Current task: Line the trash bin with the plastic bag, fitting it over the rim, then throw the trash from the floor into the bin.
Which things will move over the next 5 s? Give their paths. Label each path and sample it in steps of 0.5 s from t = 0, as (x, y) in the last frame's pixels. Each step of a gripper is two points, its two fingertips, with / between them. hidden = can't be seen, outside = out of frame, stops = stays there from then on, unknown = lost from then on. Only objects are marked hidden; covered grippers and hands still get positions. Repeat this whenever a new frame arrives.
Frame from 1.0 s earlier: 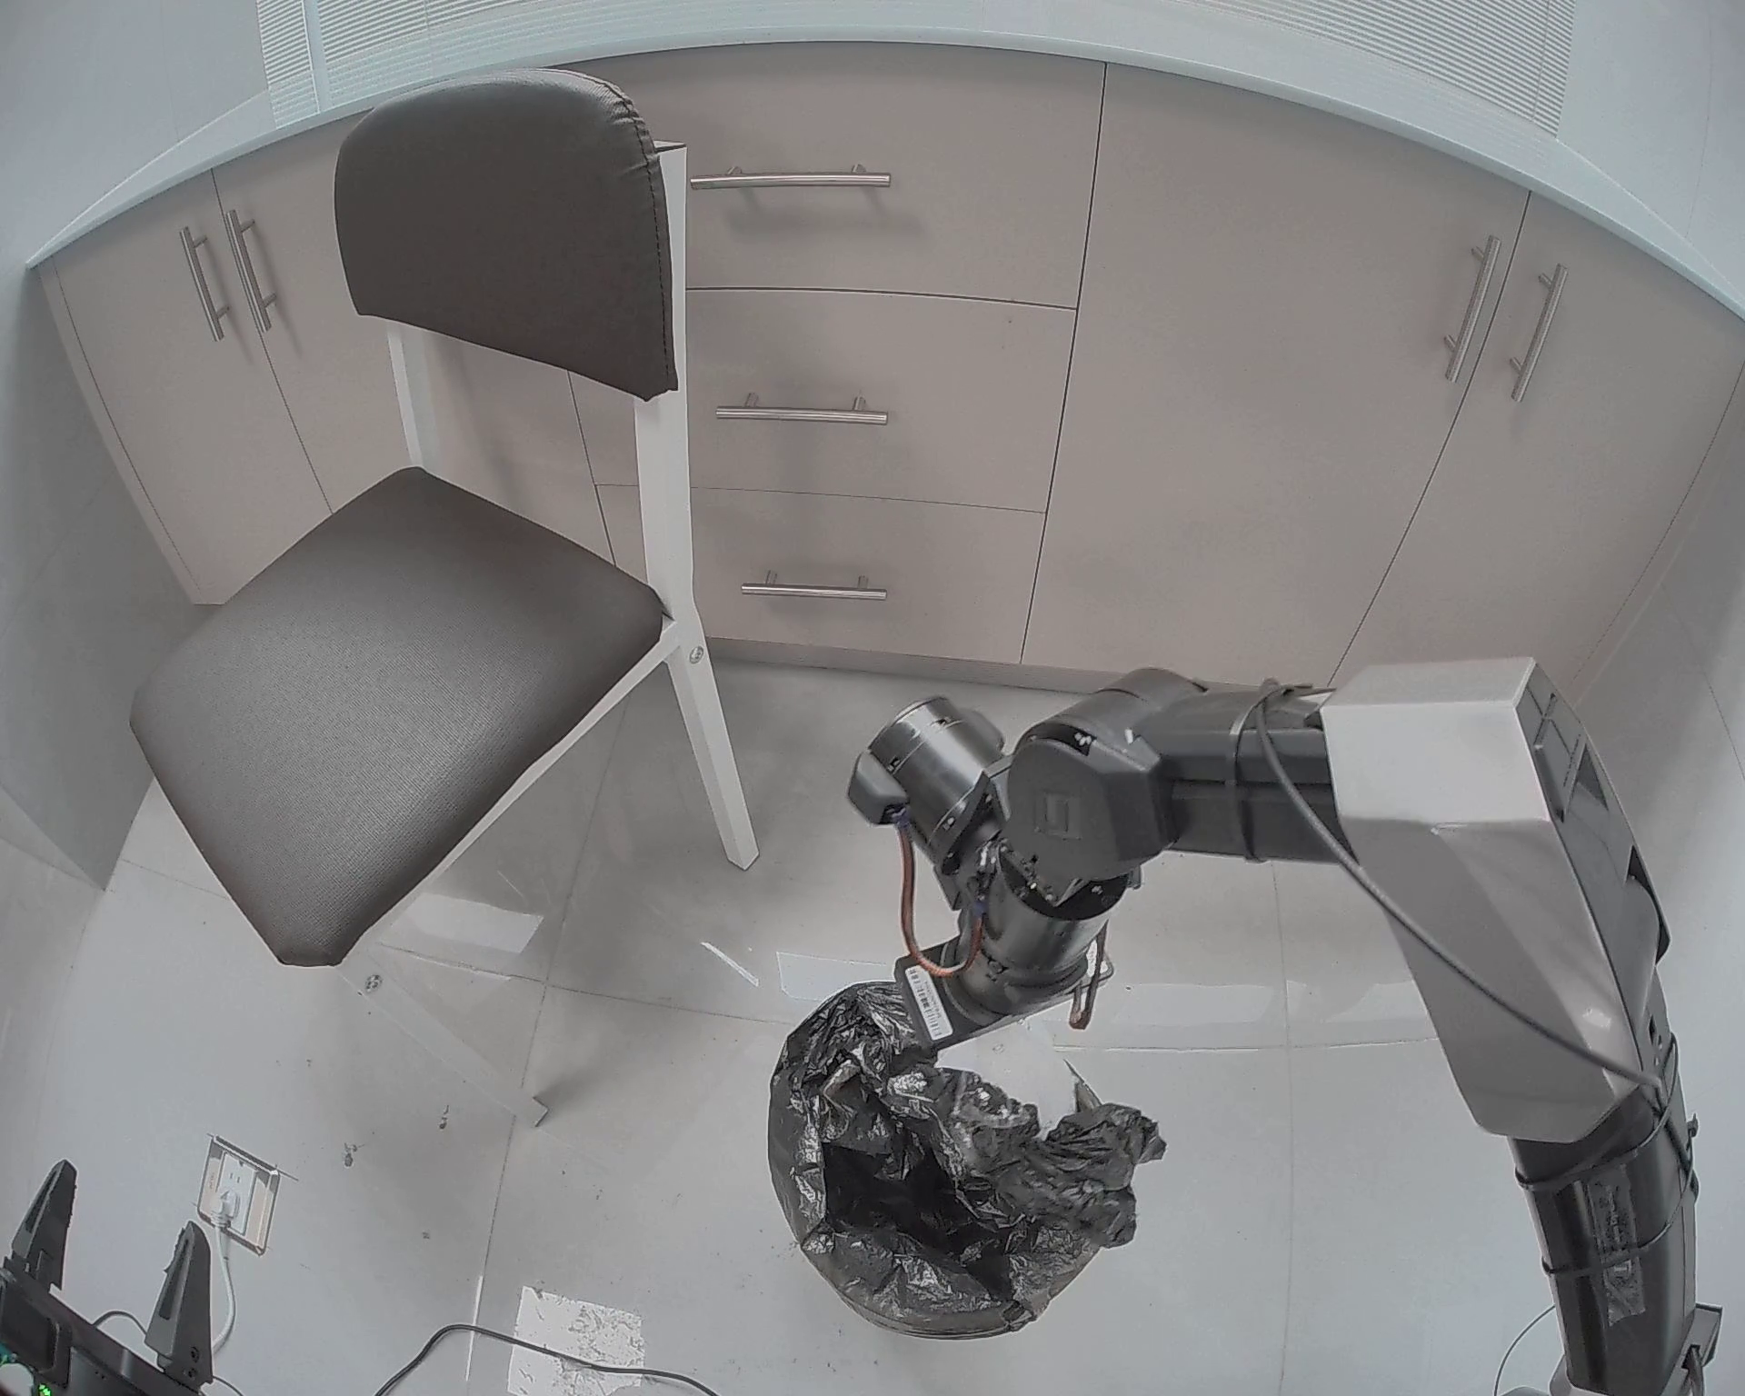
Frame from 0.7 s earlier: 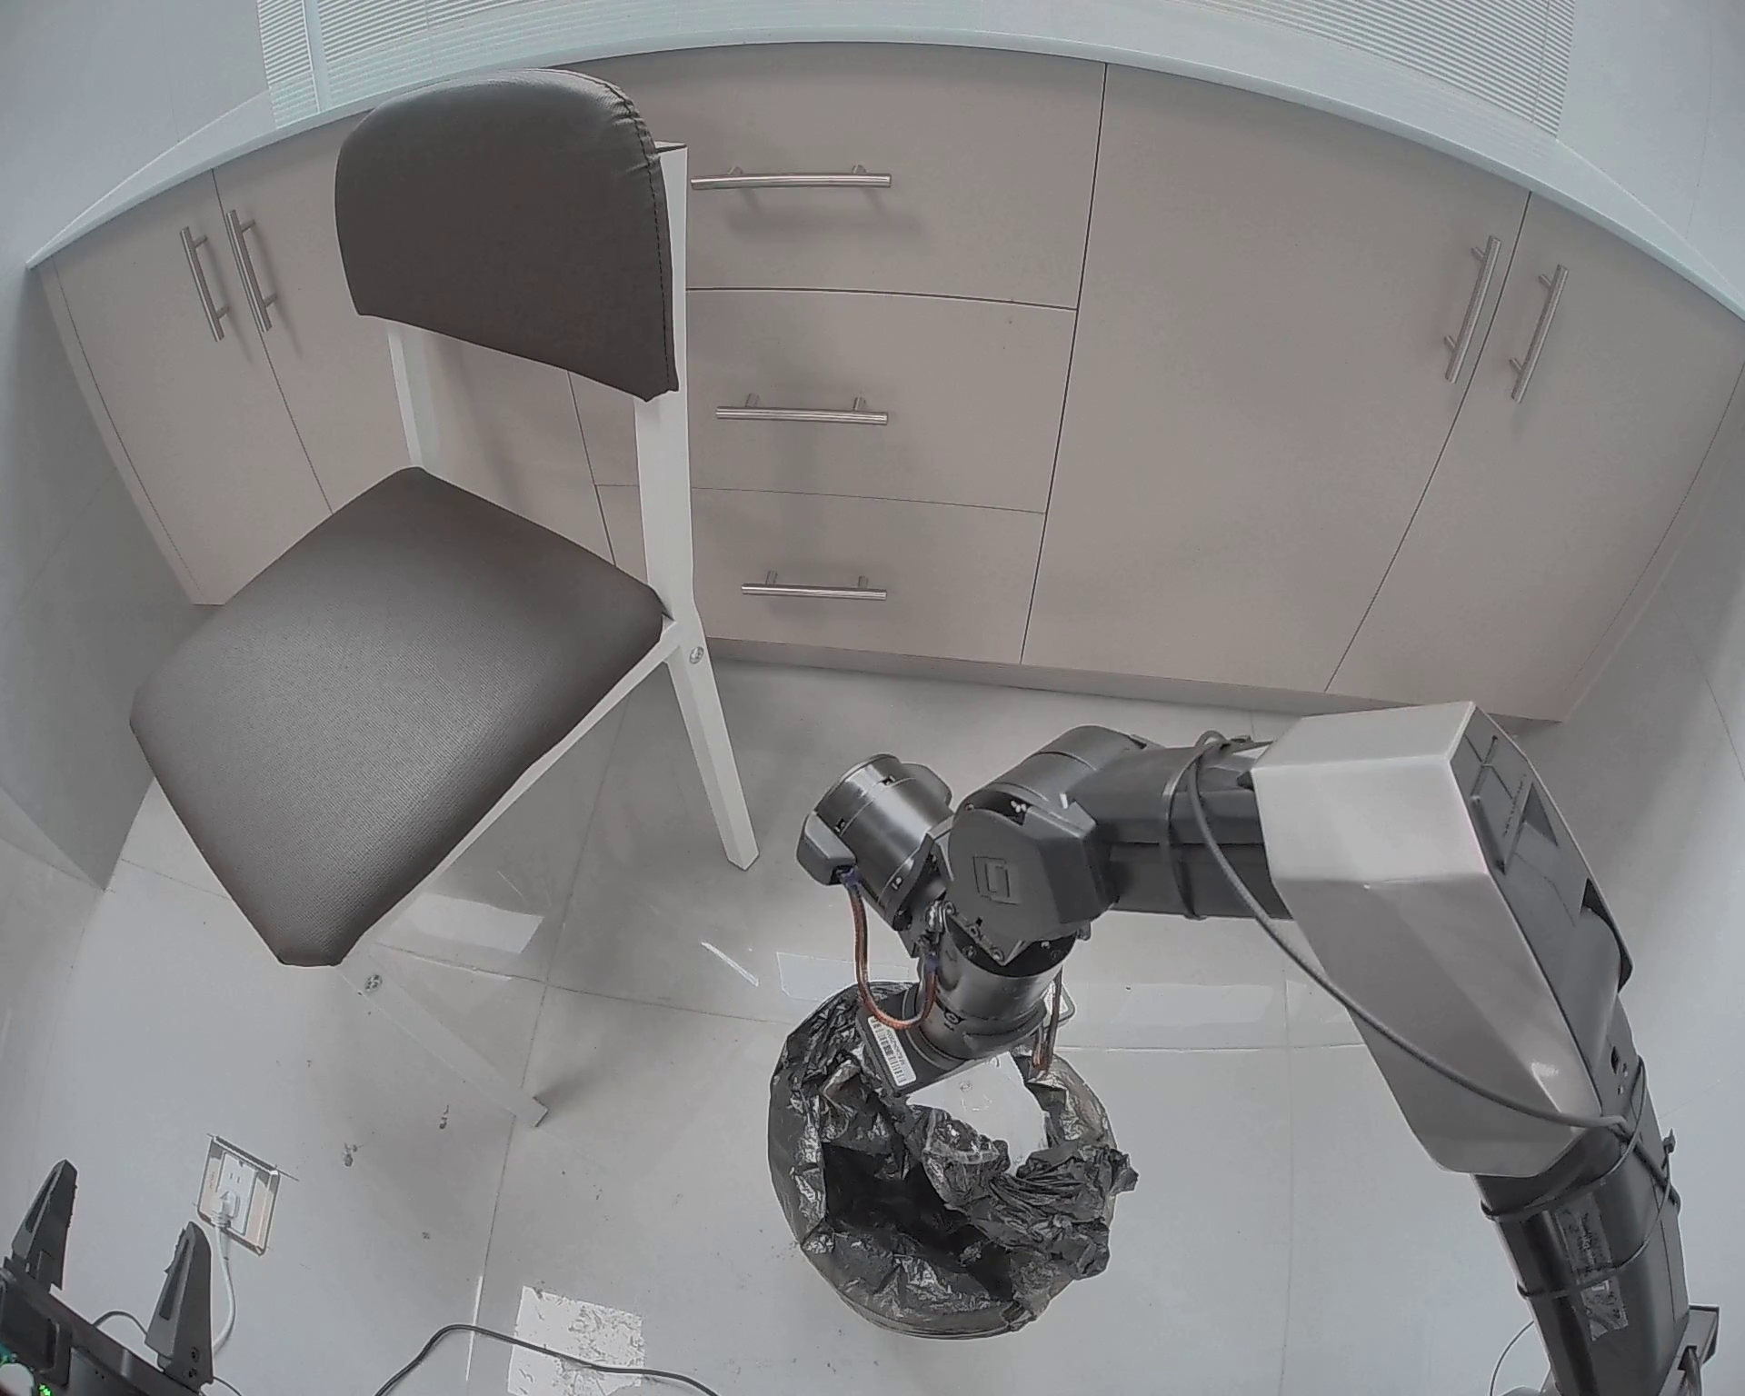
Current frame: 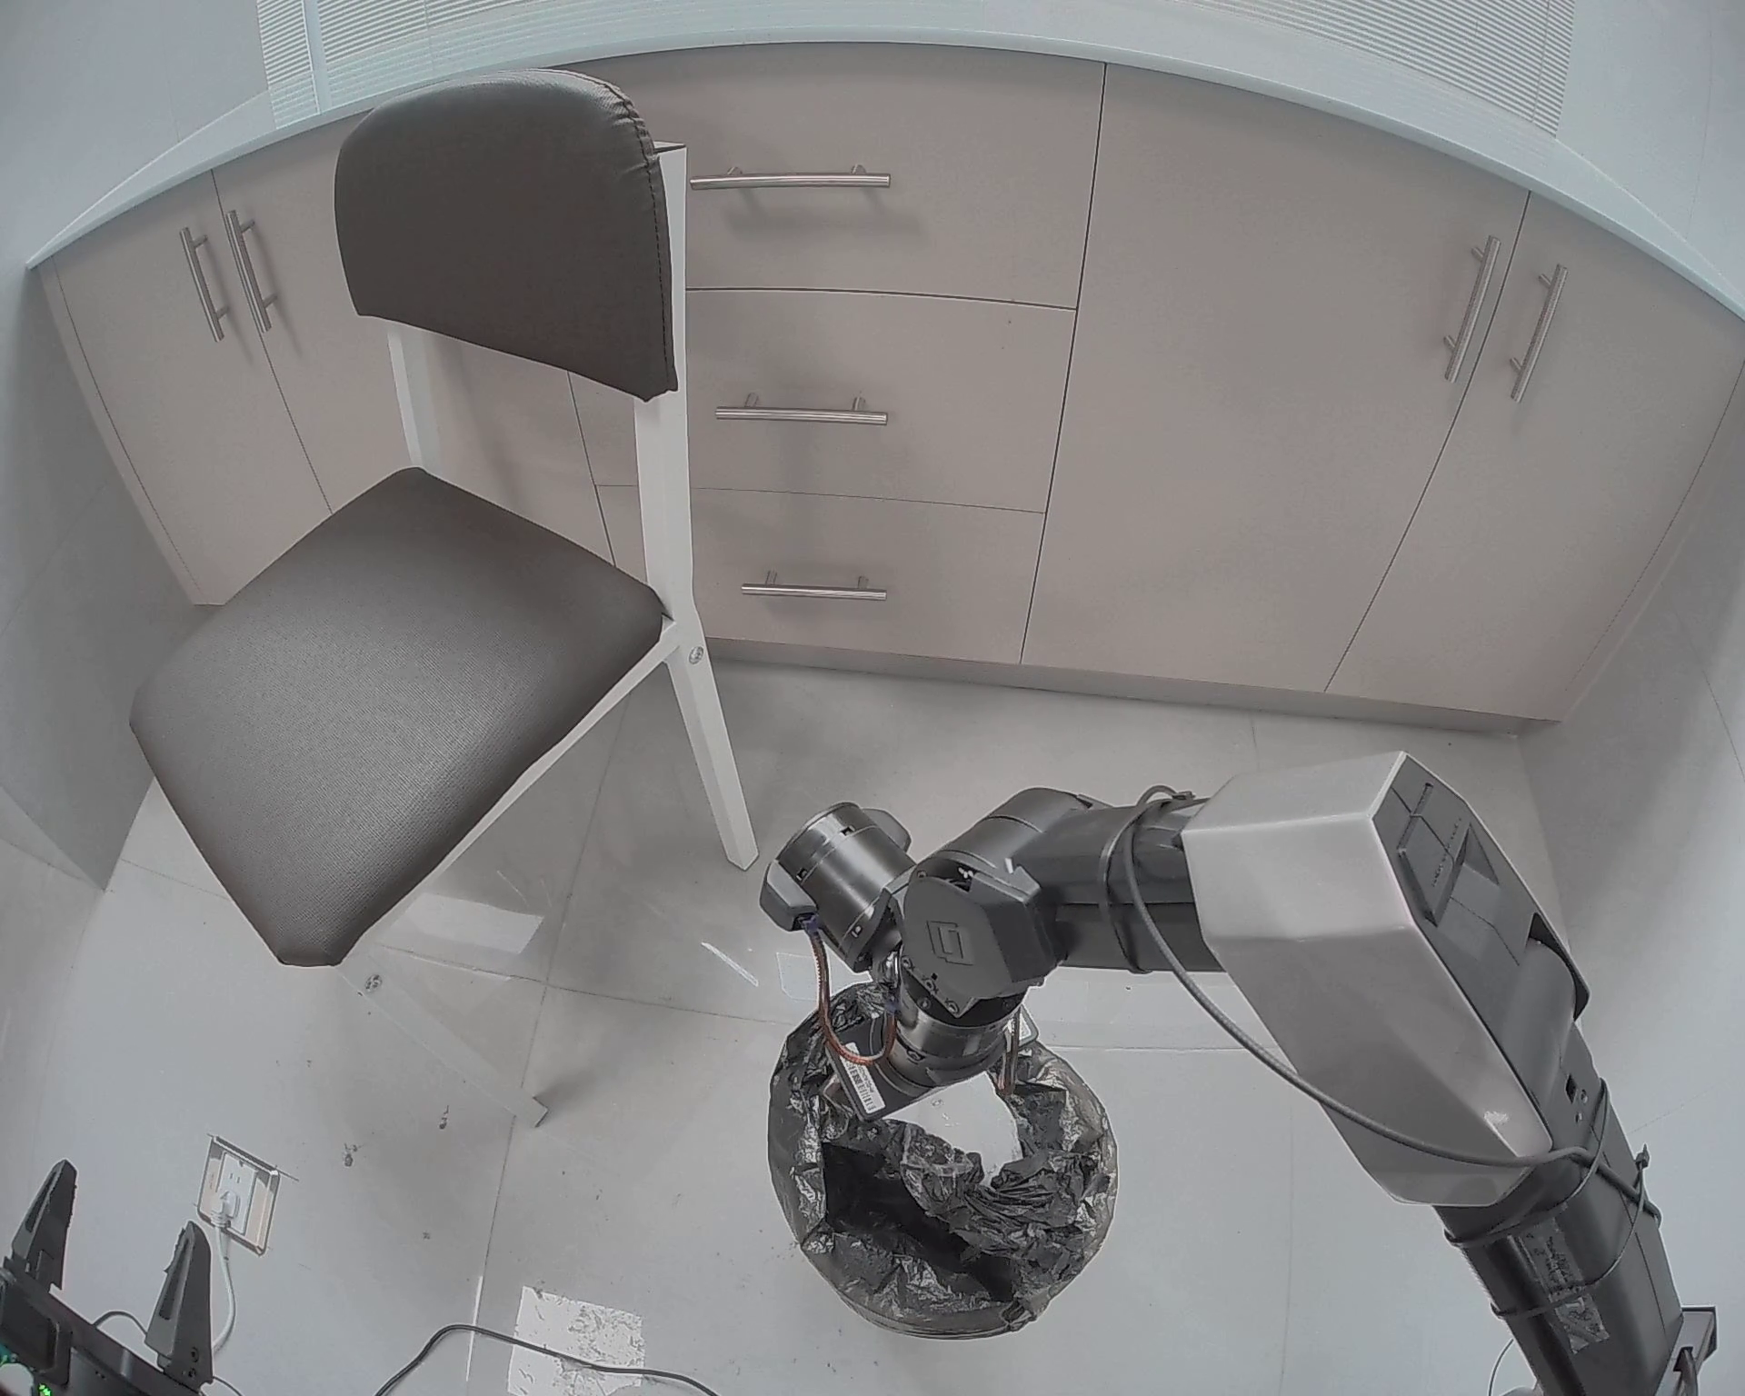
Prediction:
white paper wrapper: (954, 1123) (943, 1118) (945, 1117) (941, 1119) (919, 1134) (920, 1135) (928, 1137) (934, 1152) (924, 1165) (912, 1169) (908, 1168)
robot's right gripper: (910, 1073)/(917, 1069) (902, 1061)/(910, 1058) (901, 1058)/(908, 1054) (878, 1068)/(933, 1043) (836, 1085)/(970, 1024) (901, 1055)/(911, 1051) (905, 1078)/(912, 1075) (928, 1140)/(934, 1137) (932, 1169)/(938, 1167) (952, 1182)/(958, 1180) (964, 1184)/(970, 1181)

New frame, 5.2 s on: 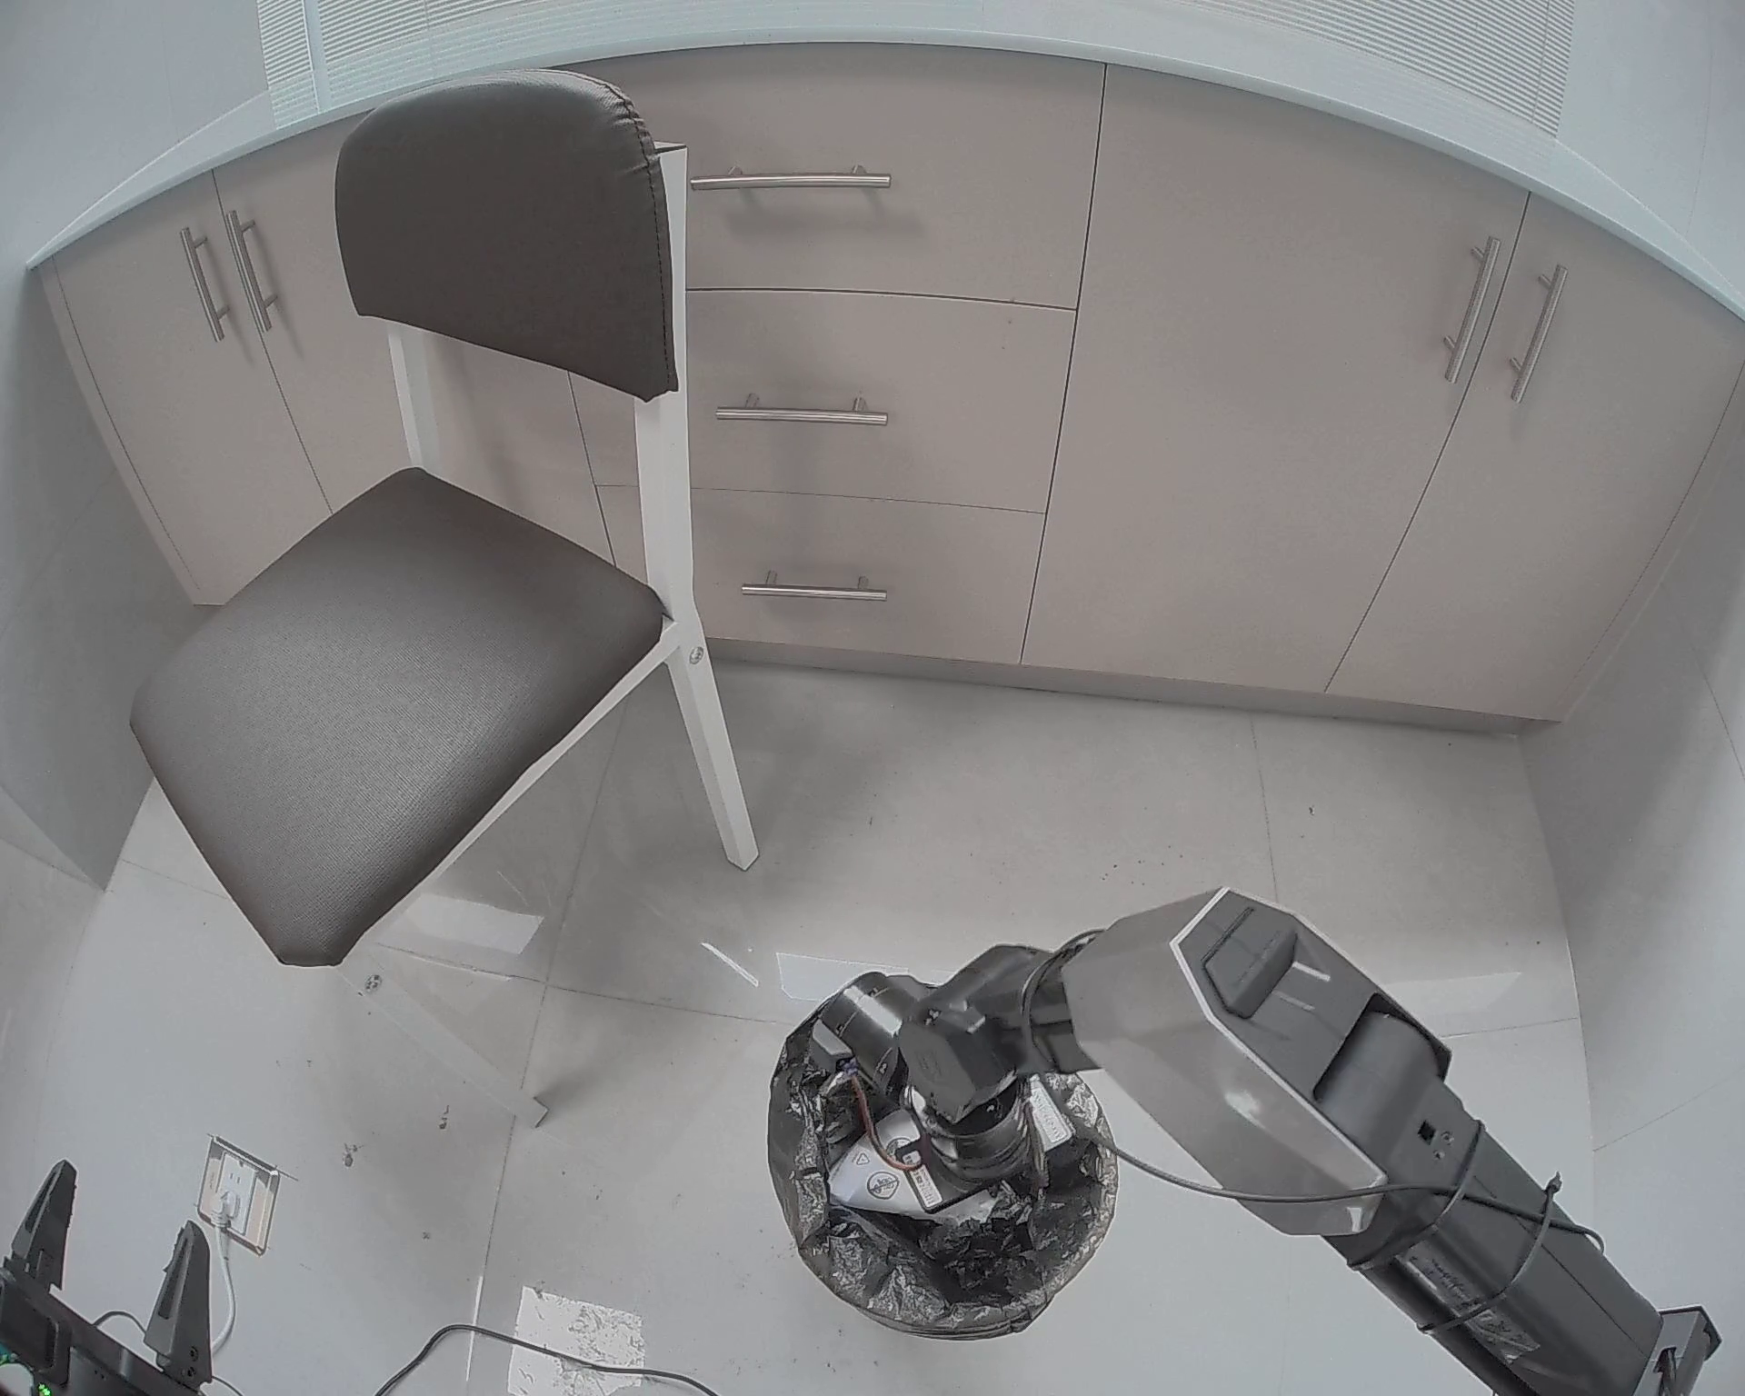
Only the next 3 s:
robot's right gripper: (988, 1172)/(994, 1169) (1147, 1012)/(1155, 1007) (1585, 732)/(1591, 722) outside outside outside outside

